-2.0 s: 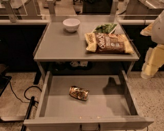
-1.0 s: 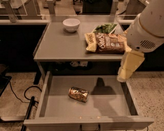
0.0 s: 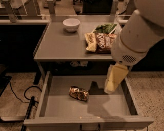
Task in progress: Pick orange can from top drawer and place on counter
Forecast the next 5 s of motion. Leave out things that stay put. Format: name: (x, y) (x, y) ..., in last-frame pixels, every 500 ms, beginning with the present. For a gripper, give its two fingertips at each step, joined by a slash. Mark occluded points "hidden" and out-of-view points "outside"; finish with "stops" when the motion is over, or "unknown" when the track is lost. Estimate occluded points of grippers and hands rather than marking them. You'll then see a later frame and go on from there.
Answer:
robot gripper: (109, 92)/(112, 49) (97, 97)/(102, 58) (93, 99)/(98, 63) (86, 103)/(95, 68) (81, 105)/(92, 72) (79, 108)/(91, 75) (75, 112)/(88, 80) (74, 111)/(86, 81) (73, 110)/(85, 81) (72, 109)/(84, 82) (72, 109)/(83, 83)

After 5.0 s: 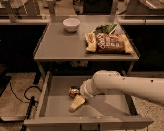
orange can: (79, 94) (79, 94) (79, 94) (77, 95) (75, 97) (75, 97) (75, 95) (76, 88) (77, 80) (77, 78) (79, 73)
robot gripper: (72, 109)/(83, 83) (72, 110)/(83, 84) (73, 109)/(83, 86) (74, 106)/(81, 89) (75, 103)/(80, 91) (75, 101)/(79, 91) (74, 100)/(79, 89) (75, 92)/(80, 82) (77, 84)/(81, 74) (77, 83)/(81, 73) (78, 77)/(83, 67)

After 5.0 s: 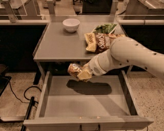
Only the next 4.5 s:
orange can: (79, 73) (78, 66) (76, 56) (74, 46) (71, 45) (64, 44) (59, 44) (57, 46) stops
robot gripper: (78, 77)/(83, 67) (78, 71)/(83, 60) (76, 61)/(81, 50) (74, 50)/(78, 40) (71, 49)/(76, 39) (64, 48)/(69, 38) (59, 48)/(64, 39) (57, 48)/(61, 40) stops

